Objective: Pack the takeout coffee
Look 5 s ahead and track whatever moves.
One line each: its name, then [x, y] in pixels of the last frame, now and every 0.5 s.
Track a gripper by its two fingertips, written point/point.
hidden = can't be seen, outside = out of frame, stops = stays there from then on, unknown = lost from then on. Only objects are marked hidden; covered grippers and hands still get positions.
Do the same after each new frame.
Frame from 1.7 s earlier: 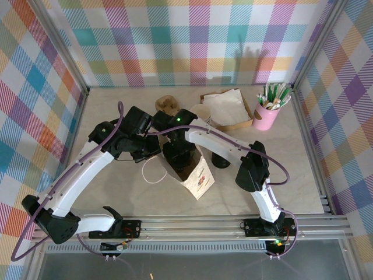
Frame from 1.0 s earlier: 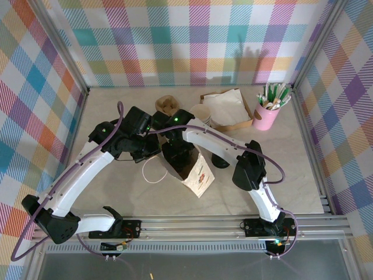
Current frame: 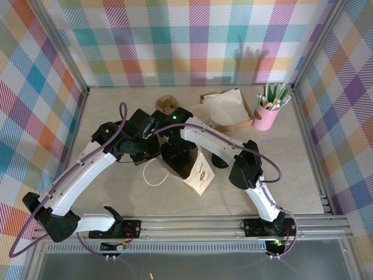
robot's left gripper: [156, 154]/[156, 154] [156, 154]/[156, 154] [156, 154]/[156, 154] [156, 153]/[157, 153] [155, 153]/[158, 152] [151, 153]/[159, 149] [148, 152]/[157, 148] [147, 150]/[157, 147] [138, 147]/[147, 144] [112, 132]/[121, 128] [136, 108]/[146, 107]
robot's right gripper: [170, 161]/[187, 151] [170, 161]/[188, 150] [169, 159]/[187, 149] [168, 159]/[187, 149] [168, 157]/[186, 148] [171, 153]/[188, 145] [169, 150]/[187, 142] [171, 149]/[189, 140] [176, 143]/[195, 134] [186, 122]/[204, 115] [238, 128]/[255, 124]

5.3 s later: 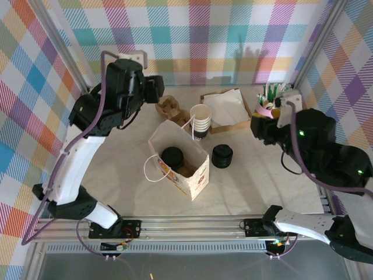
white wrapped straw: [269, 102] [269, 102] [269, 102] [269, 102] [269, 102] [269, 102] [269, 101] [270, 98] [269, 91] [253, 95] [233, 101]
robot's left gripper: [145, 81]/[158, 81] [173, 73]/[186, 74] [169, 73]/[183, 74] [165, 74]/[180, 75] [164, 74]/[179, 74] [160, 72]/[175, 72] [157, 69]/[173, 69] [159, 69]/[174, 69] [160, 69]/[175, 69] [154, 75]/[167, 72] [147, 87]/[159, 84]
robot's right gripper: [254, 114]/[270, 111] [258, 84]/[272, 86] [261, 79]/[275, 80] [261, 80]/[272, 80] [262, 83]/[270, 83] [264, 89]/[265, 89] [273, 82]/[273, 82] [281, 73]/[281, 73] [286, 65]/[286, 65] [278, 69]/[278, 69] [260, 76]/[261, 76]

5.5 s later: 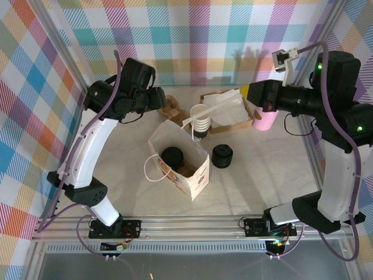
white wrapped straw: [213, 108] [213, 124] [203, 138] [199, 149] [196, 157] [194, 163] hidden hidden hidden hidden hidden
robot's left gripper: [149, 101]/[160, 99] [148, 104]/[159, 102] [151, 111]/[162, 110] [150, 115]/[162, 114] [150, 118]/[161, 117] [149, 121]/[161, 121] [149, 117]/[162, 117] [151, 116]/[162, 116] [151, 114]/[163, 114] [151, 98]/[164, 99] [159, 80]/[172, 80]
robot's right gripper: [242, 89]/[243, 89] [242, 104]/[242, 104] [225, 116]/[225, 116] [211, 126]/[211, 126] [200, 137]/[200, 136] [191, 148]/[191, 147] [189, 155]/[190, 155] [189, 162]/[191, 159] [188, 164]/[191, 159] [195, 130]/[201, 126] [233, 86]/[240, 86]

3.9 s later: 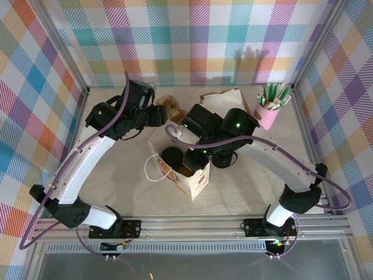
white paper napkin: [226, 108] [226, 108] [226, 108] [226, 108] [226, 108] [226, 108] [226, 108] [226, 107] [225, 106] [225, 102] [225, 87]
robot's left gripper: [151, 114]/[163, 114] [151, 103]/[163, 103] [158, 80]/[171, 81] [154, 81]/[166, 82] [150, 95]/[162, 95] [149, 103]/[162, 102] [149, 106]/[161, 105] [148, 107]/[161, 105] [149, 108]/[161, 106] [150, 107]/[162, 104] [151, 95]/[164, 94]
robot's right gripper: [188, 164]/[191, 159] [191, 142]/[195, 137] [230, 90]/[236, 89] [230, 86]/[239, 86] [224, 90]/[236, 91] [223, 103]/[235, 105] [224, 112]/[230, 112] [227, 110]/[229, 110] [228, 108]/[230, 108] [230, 102]/[230, 102] [231, 87]/[232, 87]

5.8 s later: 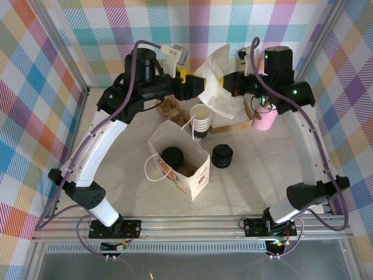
white paper napkin: [219, 85] [224, 90] [220, 95] [212, 101] [214, 109] [219, 111] [220, 120] [221, 123] [220, 126] [219, 131] [218, 133]
robot's left gripper: [192, 75]/[205, 80] [196, 68]/[205, 69] [204, 82]/[211, 81] [205, 91]/[206, 91] [189, 90]/[195, 89] [182, 78]/[194, 91] [206, 107]/[212, 121] [202, 111]/[208, 126] [210, 111]/[215, 136] [202, 112]/[206, 136] [200, 119]/[202, 131]
robot's right gripper: [221, 81]/[221, 81] [229, 86]/[229, 86] [223, 91]/[223, 91] [218, 98]/[218, 98] [221, 105]/[222, 105] [224, 110]/[224, 109] [224, 117]/[224, 116] [225, 119]/[225, 118] [219, 125]/[219, 124] [221, 130]/[221, 130] [222, 131]/[222, 131]

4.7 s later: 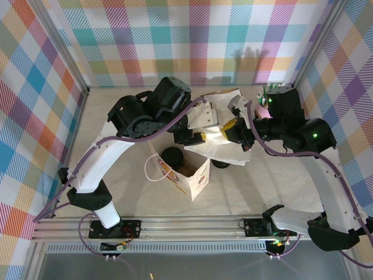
white paper napkin: [218, 133] [219, 133] [219, 129] [219, 128] [217, 132] [216, 135] [212, 136] [206, 138] [197, 133] [194, 132] [195, 136]
robot's left gripper: [201, 116]/[204, 136] [200, 123]/[201, 127] [198, 123]/[198, 123] [197, 123]/[197, 123] [193, 128]/[193, 128] [190, 129]/[190, 129] [187, 130]/[187, 130] [181, 130]/[181, 130] [178, 129]/[178, 129] [176, 112]/[184, 144] [192, 117]/[196, 150]
robot's right gripper: [222, 131]/[222, 131] [223, 131]/[223, 131] [222, 136]/[229, 122] [213, 137]/[220, 117] [215, 139]/[223, 117] [202, 143]/[207, 120] [200, 141]/[206, 122] [200, 145]/[205, 128] [204, 136]/[204, 134] [204, 138]/[204, 137] [203, 140]/[204, 139]

